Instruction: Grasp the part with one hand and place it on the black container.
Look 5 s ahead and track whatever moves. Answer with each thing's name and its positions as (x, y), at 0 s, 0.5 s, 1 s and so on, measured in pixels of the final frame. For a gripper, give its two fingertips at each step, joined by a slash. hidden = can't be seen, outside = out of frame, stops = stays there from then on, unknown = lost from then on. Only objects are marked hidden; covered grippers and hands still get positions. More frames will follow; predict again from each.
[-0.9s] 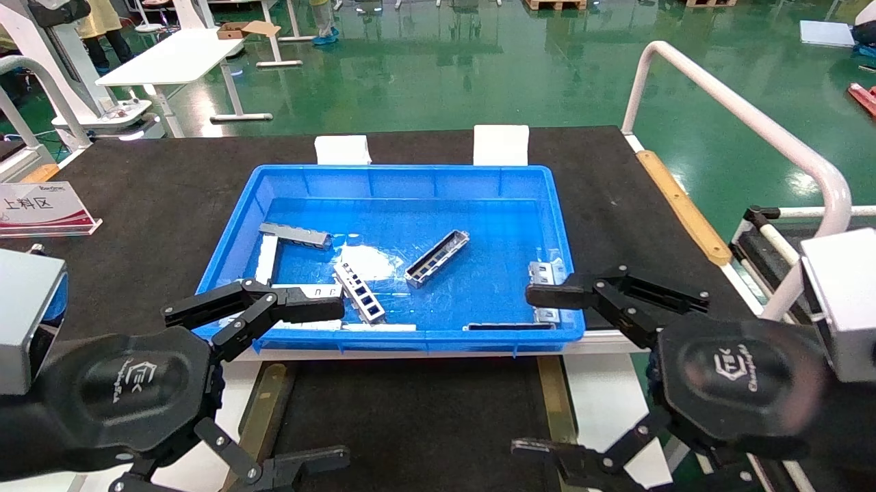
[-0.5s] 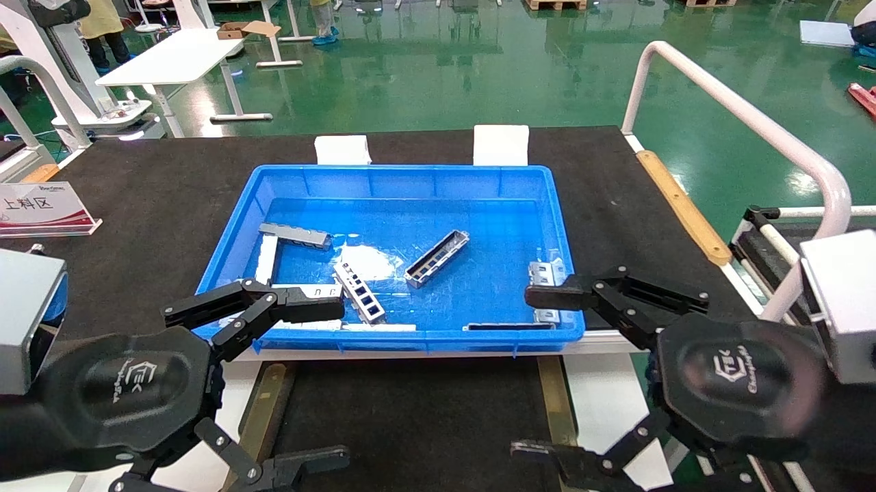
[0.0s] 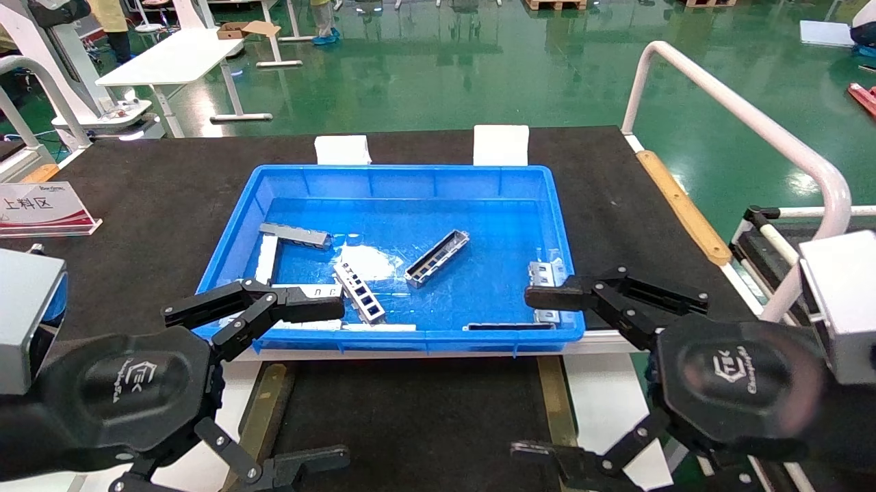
slotted metal channel part: (437, 258) (437, 258) (437, 258) (437, 258) (437, 258) (437, 258) (437, 258) (437, 258) (437, 258) (439, 259) (448, 244)
robot's left gripper: (325, 448)/(325, 325) (325, 448)/(325, 324) (325, 448)/(325, 324) (337, 432)/(333, 314) (393, 364)/(377, 278) (447, 299)/(422, 242) (470, 273)/(440, 232) (455, 278)/(424, 242) (452, 280)/(421, 248) (446, 277)/(424, 256) (446, 261)/(436, 251)
robot's right gripper: (526, 452)/(526, 296) (526, 452)/(525, 296) (526, 452)/(525, 296) (526, 451)/(526, 295) (526, 451)/(526, 295) (526, 451)/(526, 295) (526, 451)/(526, 295) (526, 451)/(526, 295) (521, 445)/(522, 299) (507, 418)/(509, 316) (497, 383)/(498, 343)

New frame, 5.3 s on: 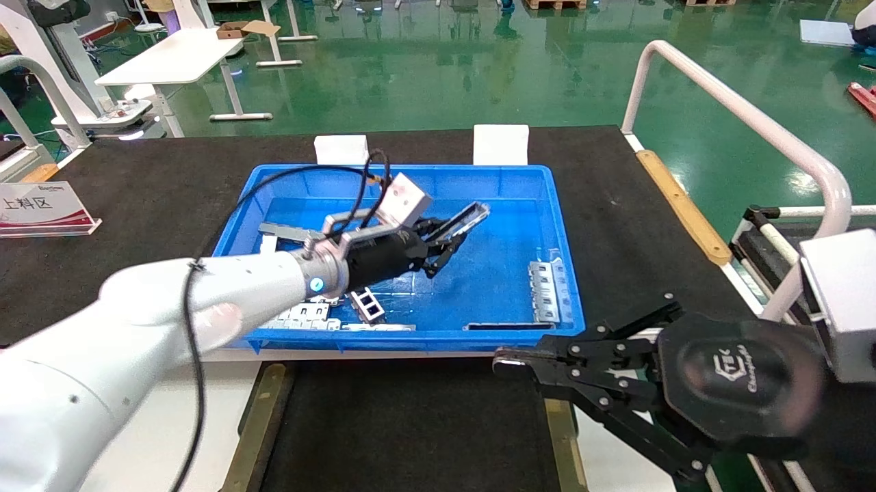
slotted metal channel part: (456, 228) (468, 227) (466, 399) (455, 433) (442, 428) (428, 406) (430, 407) (429, 411) stops
robot's left gripper: (456, 240)/(448, 231) (463, 251)/(456, 237) (456, 414)/(452, 394) (456, 490)/(448, 475) (451, 432)/(440, 426) (436, 411)/(425, 410) (434, 411)/(423, 411) (431, 416)/(420, 417) (441, 410)/(423, 411) (456, 419)/(421, 406) (447, 476)/(410, 429)
robot's right gripper: (495, 370)/(496, 354) (495, 366)/(495, 358) (495, 366)/(495, 358) (495, 366)/(495, 358) (495, 366)/(495, 358) (495, 366)/(495, 358) (495, 366)/(495, 358) (495, 366)/(495, 358) (496, 378)/(497, 347) (504, 412)/(507, 320) (520, 443)/(521, 300)

